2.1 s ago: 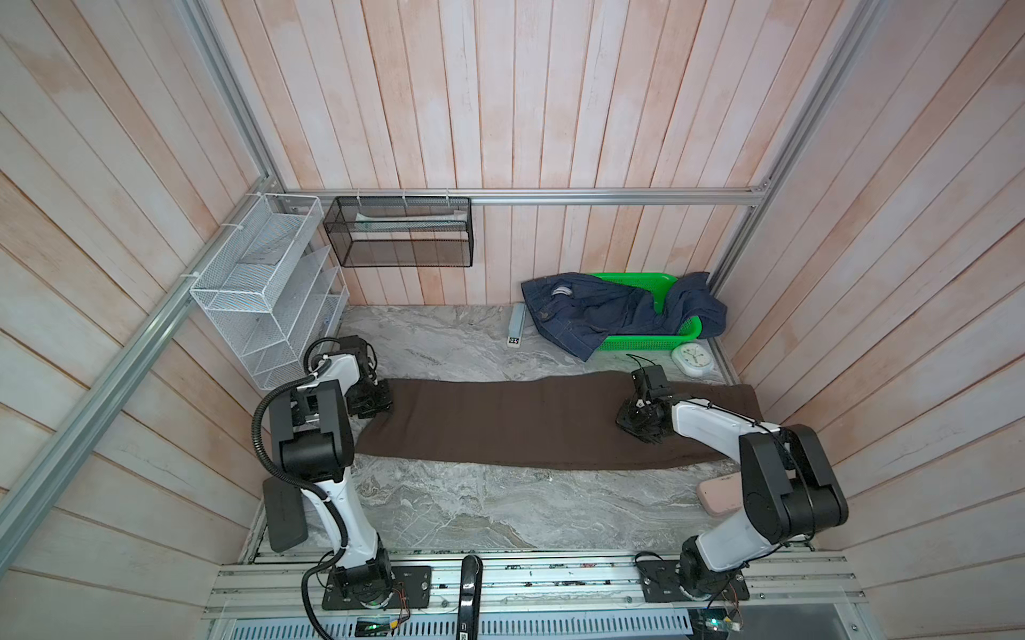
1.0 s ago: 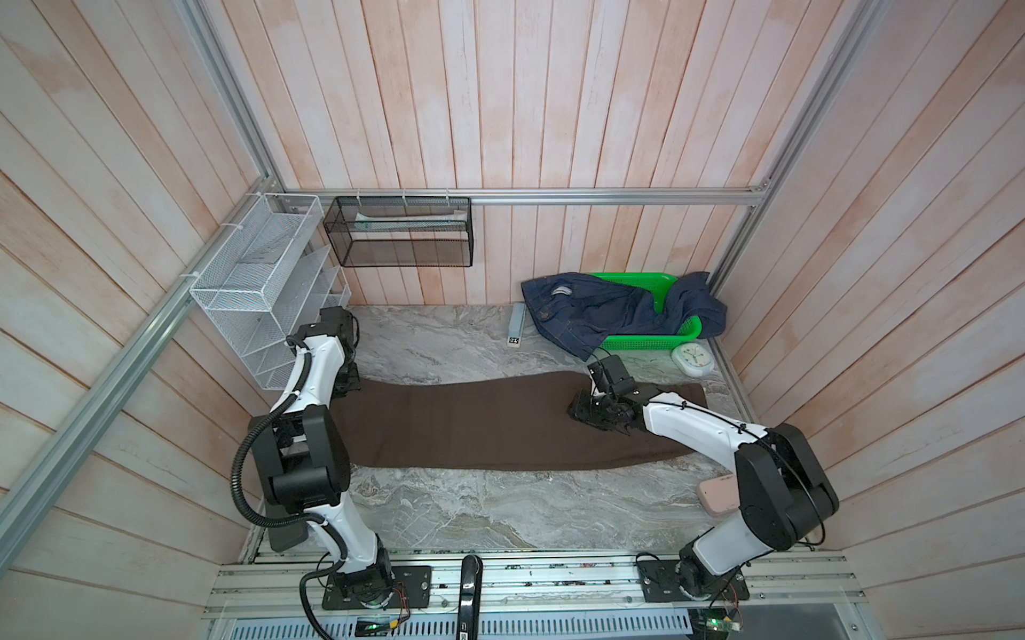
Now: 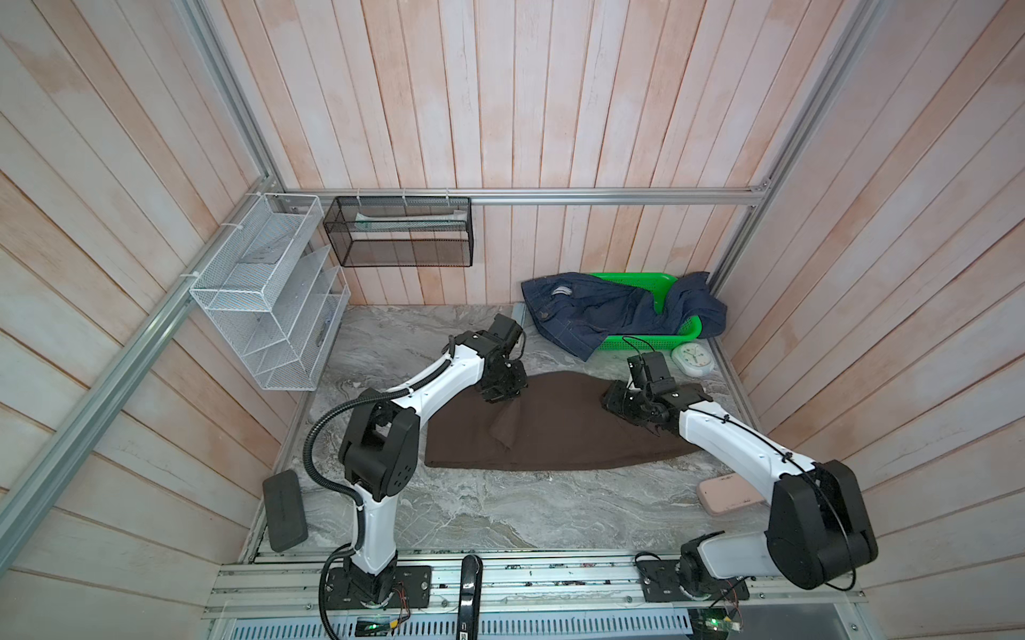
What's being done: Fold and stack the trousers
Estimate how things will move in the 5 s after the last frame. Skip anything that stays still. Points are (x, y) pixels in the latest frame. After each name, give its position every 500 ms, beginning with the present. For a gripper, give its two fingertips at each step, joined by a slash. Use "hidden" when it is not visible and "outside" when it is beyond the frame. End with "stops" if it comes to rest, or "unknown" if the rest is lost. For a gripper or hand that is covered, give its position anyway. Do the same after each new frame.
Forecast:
brown trousers: (556, 422) (561, 422) (561, 422) (561, 422) (561, 422) (561, 422) (525, 424) (480, 424) (495, 426) (516, 427) (532, 429)
robot's left gripper: (518, 396)/(519, 395) (538, 398)/(543, 396) (552, 388)/(571, 382) (445, 406)/(470, 397) (435, 428)/(456, 420) (451, 425)/(451, 425) (409, 418)/(410, 418) (361, 406)/(361, 406) (401, 393)/(402, 393) (488, 387)/(488, 387) (553, 396)/(553, 396)
robot's right gripper: (601, 398)/(615, 406) (606, 401)/(620, 408) (606, 400)/(620, 408) (591, 402)/(606, 408) (592, 401)/(607, 408) (593, 401)/(608, 407) (598, 397)/(613, 404) (625, 386)/(640, 395) (609, 407)/(623, 413) (600, 416)/(614, 421) (598, 421)/(611, 426)

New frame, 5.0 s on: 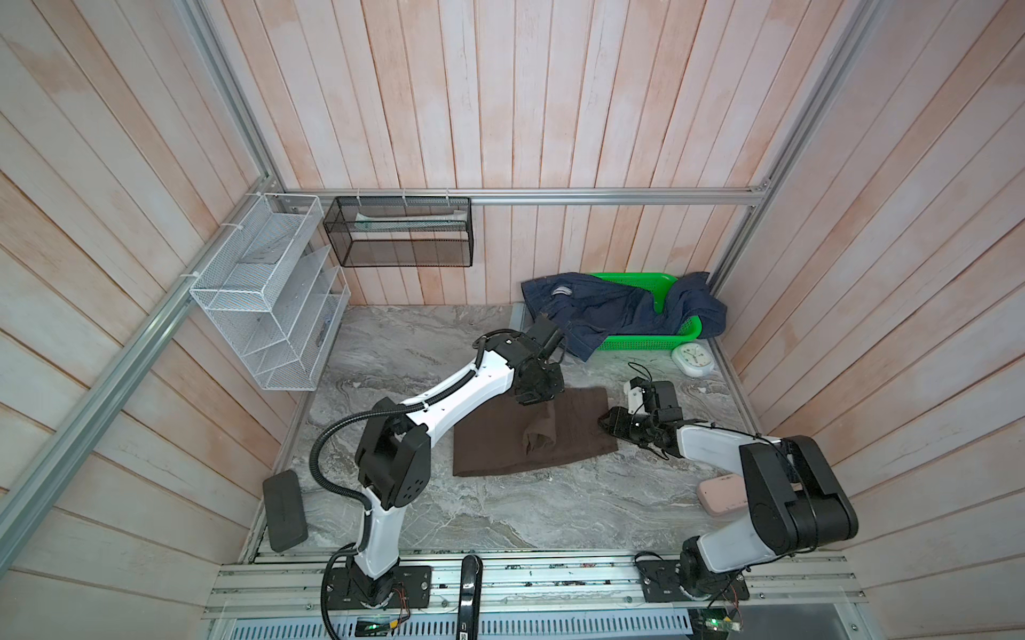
brown trousers: (532, 429) (541, 424) (547, 421) (549, 419) (549, 419) (549, 419) (531, 417) (487, 413) (466, 410) (461, 404) (419, 366)
robot's left gripper: (553, 396)/(553, 396) (582, 392)/(582, 392) (596, 398)/(597, 398) (604, 402)/(611, 400) (595, 384)/(618, 379) (549, 422)/(574, 418) (534, 430)/(562, 429) (459, 426)/(486, 422) (448, 417)/(478, 415) (453, 429)/(479, 427) (400, 382)/(424, 378)
robot's right gripper: (598, 421)/(611, 426) (598, 421)/(609, 426) (598, 422)/(608, 426) (599, 423)/(612, 428) (632, 391)/(655, 401) (601, 406)/(621, 411) (600, 426)/(611, 430) (536, 427)/(548, 428) (538, 398)/(557, 401) (562, 407)/(582, 410) (568, 402)/(589, 406)

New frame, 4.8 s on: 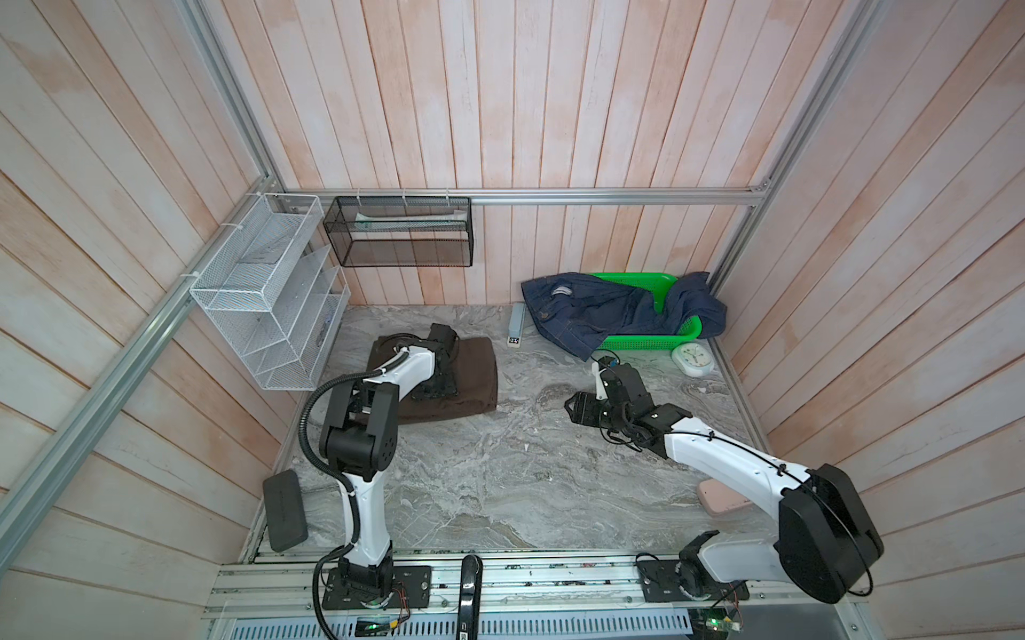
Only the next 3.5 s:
brown trousers: (431, 378) (394, 342) stops
robot's left gripper: (420, 398)/(445, 394) (382, 354)/(406, 352) (384, 351)/(410, 353) (362, 375)/(401, 366) (348, 417)/(384, 400) (352, 403)/(385, 389) (369, 393)/(407, 386) (372, 391)/(410, 385)
robot's right gripper: (566, 404)/(587, 408) (576, 398)/(596, 403) (584, 392)/(605, 396) (629, 386)/(665, 391) (678, 397)/(719, 411) (666, 386)/(705, 395) stops

